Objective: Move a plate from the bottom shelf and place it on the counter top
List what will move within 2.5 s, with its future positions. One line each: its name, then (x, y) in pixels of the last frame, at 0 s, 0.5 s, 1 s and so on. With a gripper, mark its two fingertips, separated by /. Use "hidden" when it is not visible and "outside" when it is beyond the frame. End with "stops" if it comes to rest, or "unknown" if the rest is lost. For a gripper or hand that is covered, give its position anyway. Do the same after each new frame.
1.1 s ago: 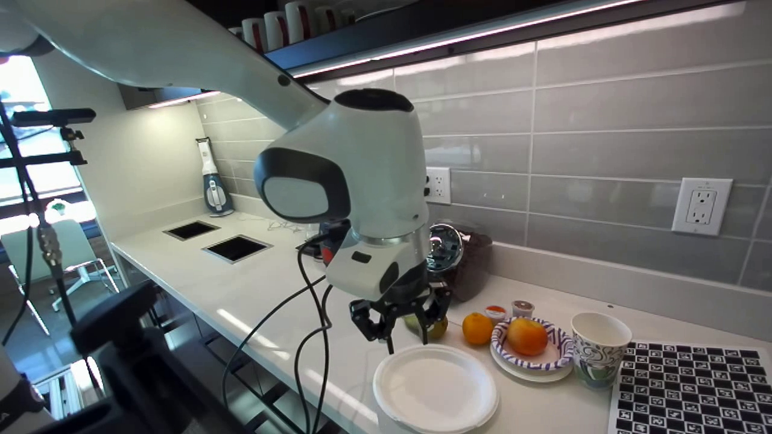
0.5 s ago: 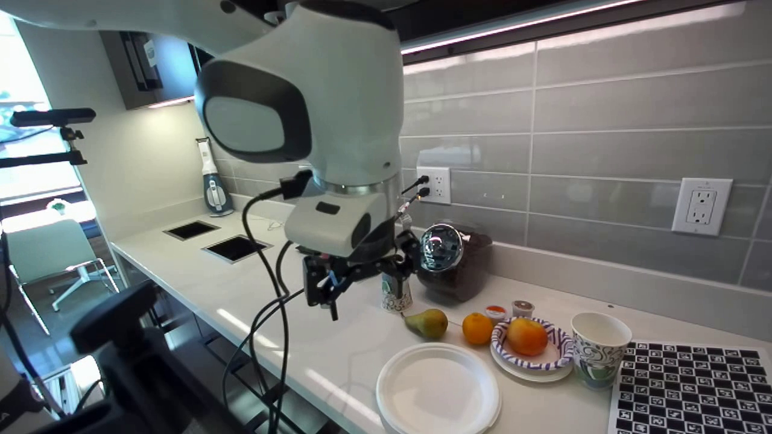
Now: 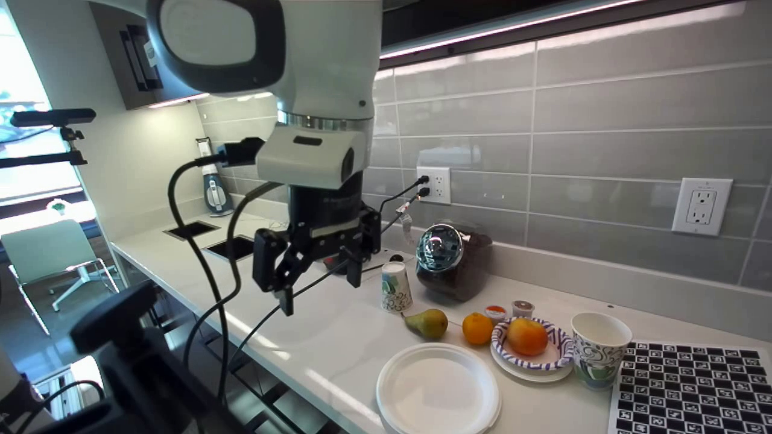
gripper: (290, 311)/(352, 287) (296, 292)/(345, 270) (294, 271)/(322, 251) (303, 268)/(305, 257) (351, 236)/(321, 242) (388, 224)/(336, 243)

